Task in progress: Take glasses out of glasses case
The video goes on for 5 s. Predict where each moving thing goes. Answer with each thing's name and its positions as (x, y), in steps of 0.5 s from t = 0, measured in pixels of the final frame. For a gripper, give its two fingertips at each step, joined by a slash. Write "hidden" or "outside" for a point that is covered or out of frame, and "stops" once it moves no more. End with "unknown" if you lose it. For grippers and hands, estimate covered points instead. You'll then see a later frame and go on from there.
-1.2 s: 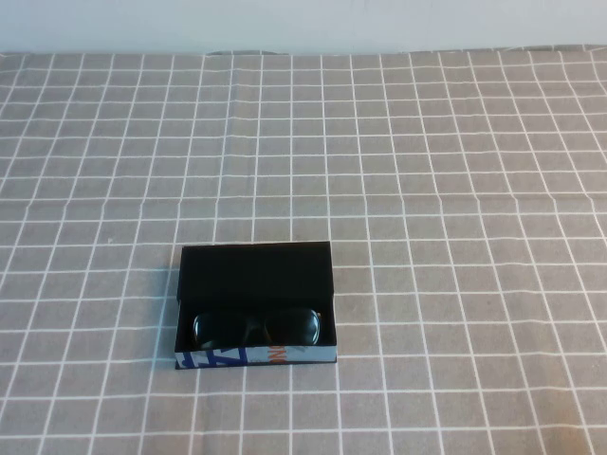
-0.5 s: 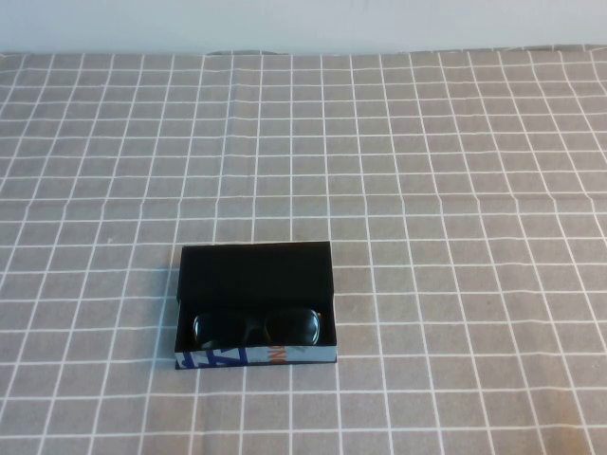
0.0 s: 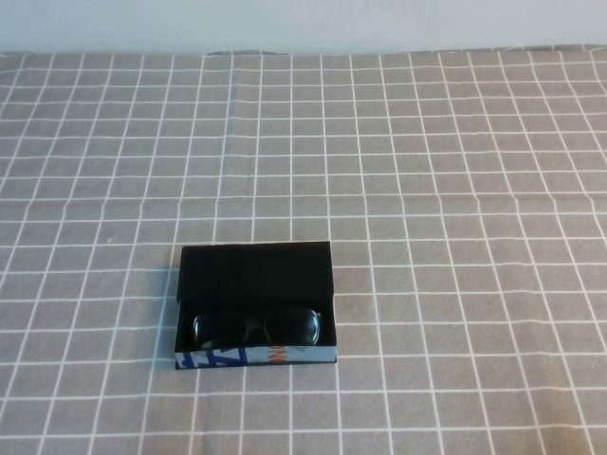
black-framed glasses: (257, 328) (257, 328) (257, 328) (257, 328) (258, 331) (259, 334) (260, 338) (310, 321) (373, 300) (425, 290) (431, 322)
robot's right gripper: outside outside outside (437, 312)/(437, 312) (283, 324)/(283, 316) (255, 329)/(255, 304) (258, 334)/(258, 310) (262, 345)/(262, 323) (270, 276)/(271, 271) (421, 289)/(426, 288) (421, 316)/(437, 317)

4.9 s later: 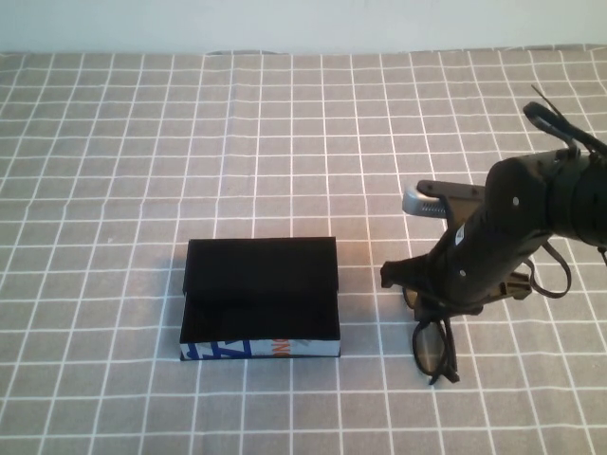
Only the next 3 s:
robot's right gripper: (423, 314)/(431, 315) (448, 298)/(474, 297) (540, 342)/(541, 342) (567, 337)/(567, 337) outside outside outside

